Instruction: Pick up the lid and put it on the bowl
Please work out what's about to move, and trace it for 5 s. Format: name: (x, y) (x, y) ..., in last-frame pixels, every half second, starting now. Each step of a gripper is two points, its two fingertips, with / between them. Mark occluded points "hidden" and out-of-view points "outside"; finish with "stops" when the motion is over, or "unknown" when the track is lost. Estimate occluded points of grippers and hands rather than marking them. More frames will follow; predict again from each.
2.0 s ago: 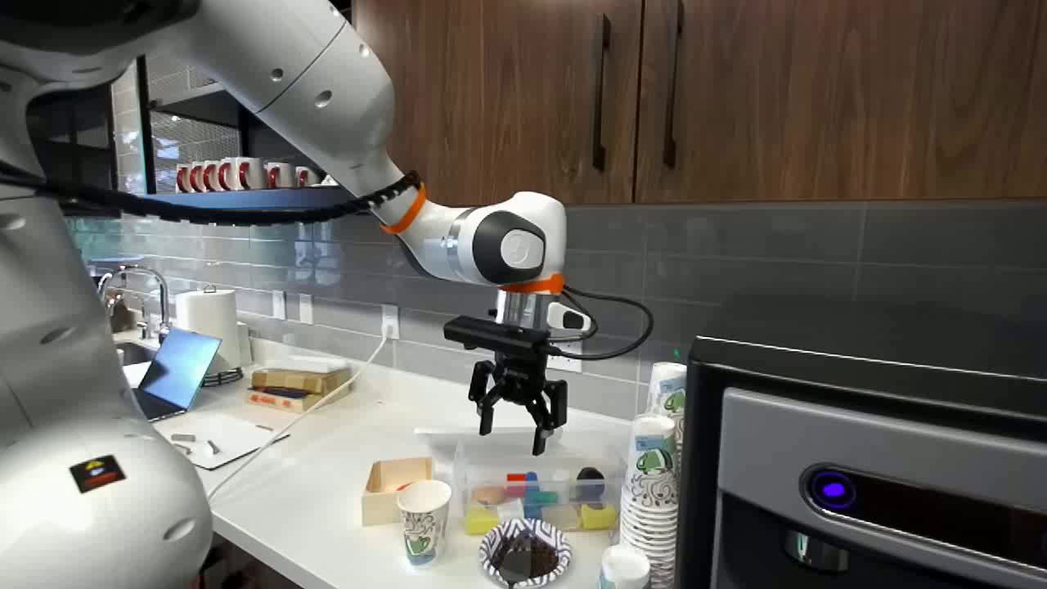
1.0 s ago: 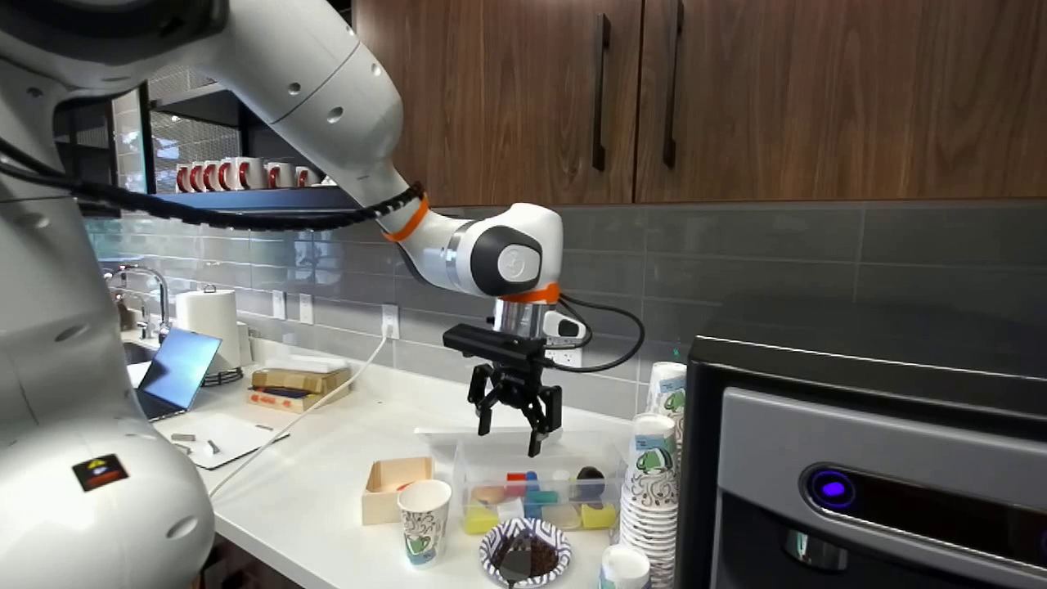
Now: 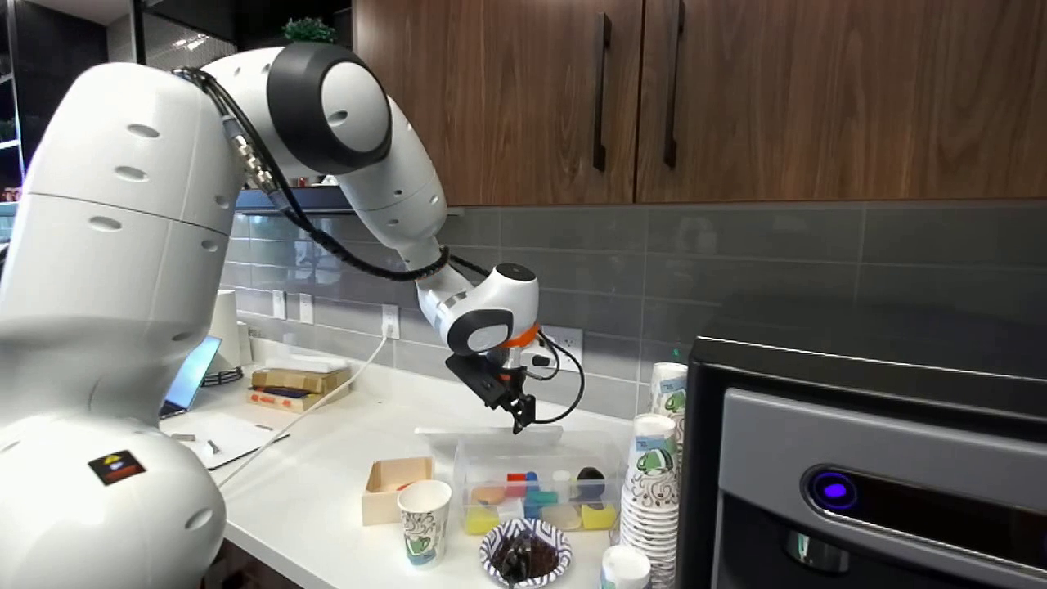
translucent plastic lid: (491, 453) (491, 453) (491, 453) (492, 451) (496, 441) (506, 424) (524, 403) (539, 403) (548, 420) (556, 437) (563, 449)
gripper: (517, 431)/(490, 407) (519, 434)/(495, 408) (517, 442)/(496, 417) (512, 439)/(502, 427) (512, 420)/(507, 413) (513, 398)/(511, 396) (534, 376)/(532, 374) (555, 384)/(553, 381) (561, 405)/(559, 402) (580, 414)/(578, 411) (595, 426)/(594, 423)

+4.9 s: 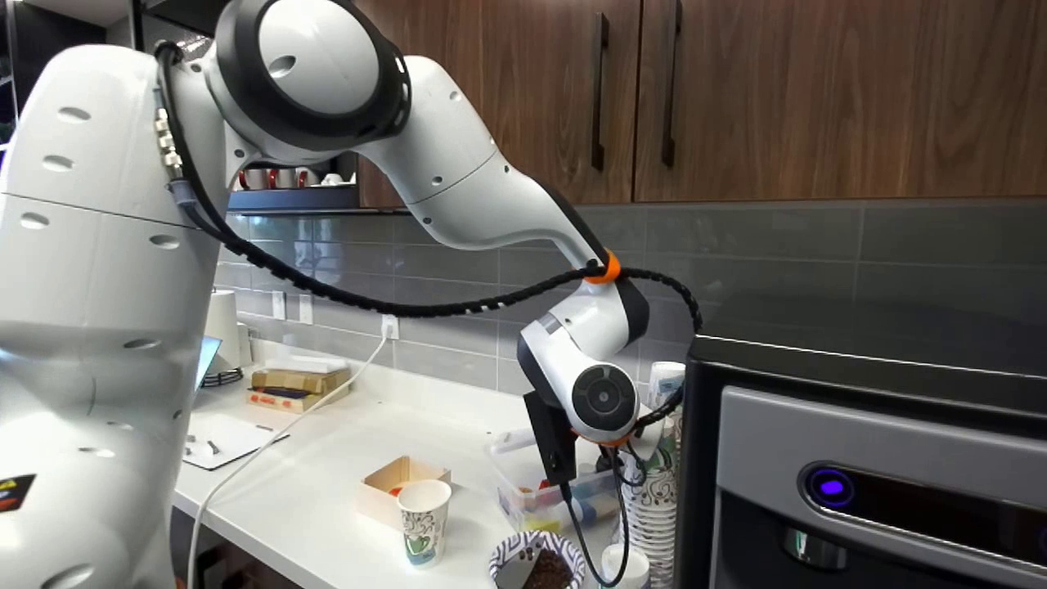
gripper: (595, 424)/(594, 420) (594, 431)/(592, 427) (595, 437)/(594, 433) (592, 452)/(591, 448) (591, 452)/(591, 448) (598, 484)/(592, 455) (600, 492)/(586, 446) (581, 464)/(564, 425) (542, 459)/(523, 428) (504, 472)/(484, 444) (476, 489)/(456, 466)

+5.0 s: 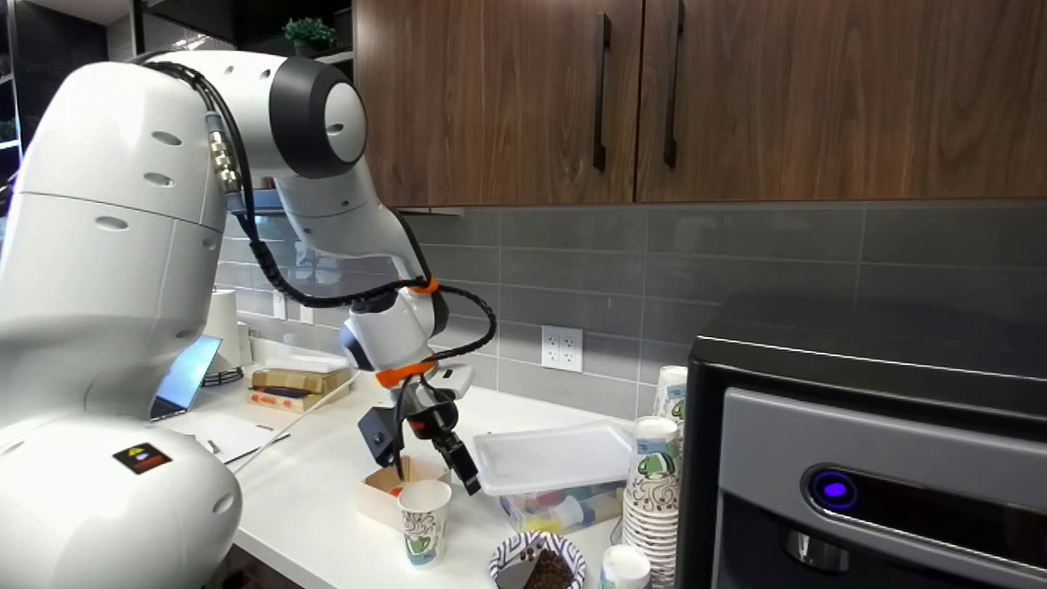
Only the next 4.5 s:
gripper: (476, 489)/(456, 466) (491, 451)/(468, 435) (495, 452)/(471, 436) (485, 456)/(461, 441) (483, 471)/(460, 455) (488, 470)/(465, 454) (497, 472)/(475, 456) (505, 473)/(484, 457) (514, 480)/(494, 462) (514, 470)/(494, 453)

